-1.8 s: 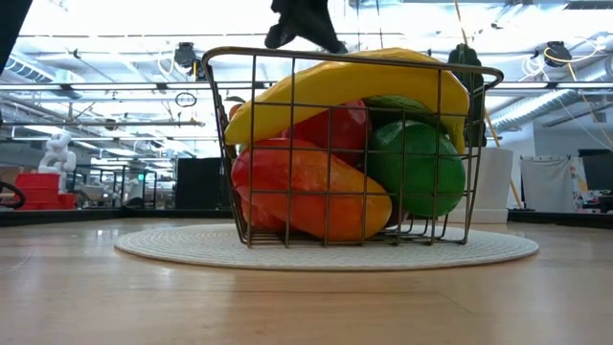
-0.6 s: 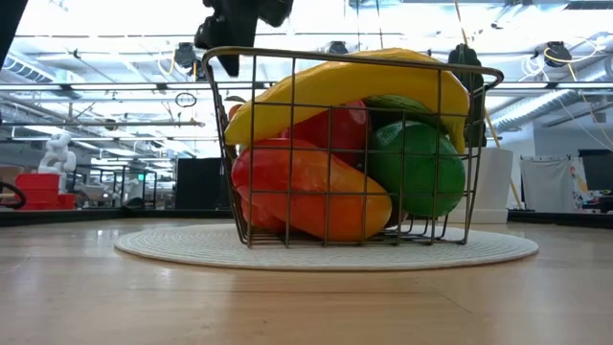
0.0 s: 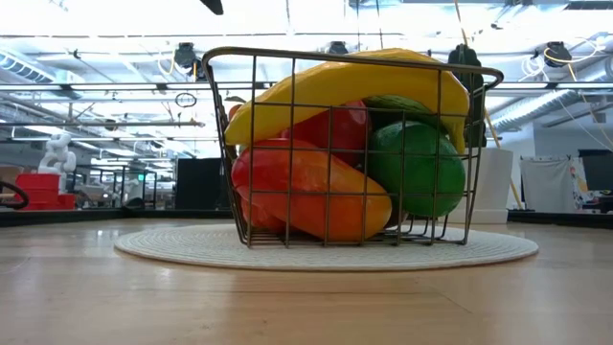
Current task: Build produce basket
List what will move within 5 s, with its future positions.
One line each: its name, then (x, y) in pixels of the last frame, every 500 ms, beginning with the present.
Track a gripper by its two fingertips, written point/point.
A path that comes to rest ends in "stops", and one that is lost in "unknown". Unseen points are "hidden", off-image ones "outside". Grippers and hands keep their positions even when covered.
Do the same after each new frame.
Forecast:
robot's left gripper: (221, 19)/(230, 1) (218, 7)/outside (211, 34)/(216, 28) (204, 54)/(212, 47) (217, 65)/(224, 58) (219, 69)/(226, 63) (218, 67)/(225, 61) (212, 61)/(220, 54) (196, 61)/(202, 55) (182, 54)/(188, 48) (169, 36)/(176, 28)
robot's right gripper: outside outside (313, 47)/(324, 72) (312, 134)/(324, 153) (303, 160)/(317, 178) (300, 175)/(315, 192) (306, 200)/(316, 209) (310, 204)/(311, 204) (301, 152)/(301, 152) (306, 69)/(306, 69) outside

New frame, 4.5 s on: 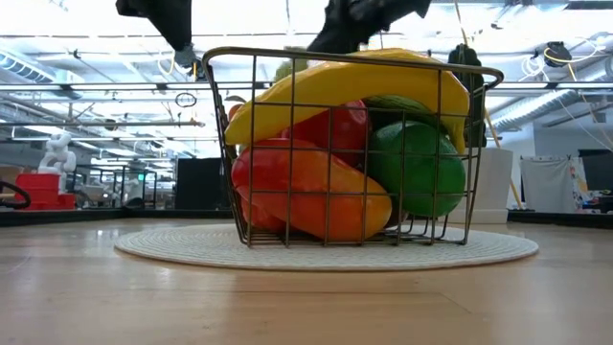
green grape bunch: (292, 103) hidden hidden hidden hidden hidden hidden hidden hidden hidden (254, 22)
robot's left gripper: (181, 53)/(187, 47) (170, 35)/(177, 26) outside outside outside outside outside outside outside outside outside
robot's right gripper: (307, 62)/(307, 62) outside outside outside outside outside outside outside outside outside outside

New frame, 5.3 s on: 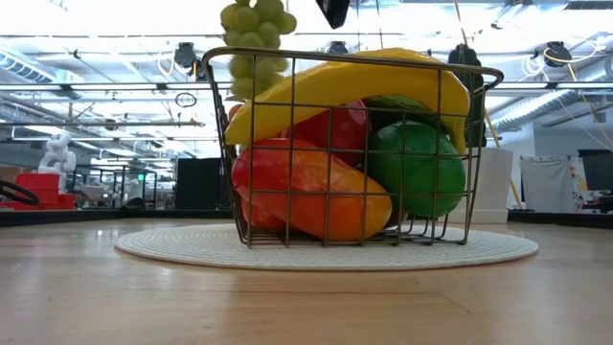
green grape bunch: (257, 44) (262, 77) (263, 89) stops
robot's left gripper: outside outside outside (134, 13)/(141, 4) (227, 45)/(232, 38) (263, 6)/outside outside outside (195, 21)/(195, 20) (193, 45)/(193, 44) (188, 47)/(188, 46)
robot's right gripper: outside (273, 28)/(273, 29) (277, 45)/(285, 63) (319, 23)/(326, 45) outside outside outside outside (433, 20)/(433, 20) (446, 40)/(446, 40) (462, 22)/(462, 22)

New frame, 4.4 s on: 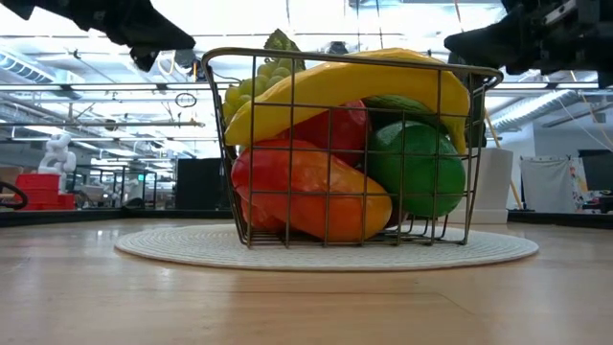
robot's left gripper: (197, 41)/(196, 41) (188, 47)/(188, 47) (188, 47)/(188, 47) (190, 42)/(190, 42) (190, 42)/(190, 41) (182, 31)/(182, 31) (173, 56)/(173, 56) (163, 77)/(163, 77) (154, 84)/(154, 84) (148, 76)/(148, 76) (141, 76)/(141, 76)
robot's right gripper: (443, 38)/(443, 38) (458, 24)/(458, 24) (471, 38)/(471, 38) (479, 53)/(479, 53) (481, 81)/(481, 81) (482, 92)/(482, 92) (480, 76)/(480, 76) stops

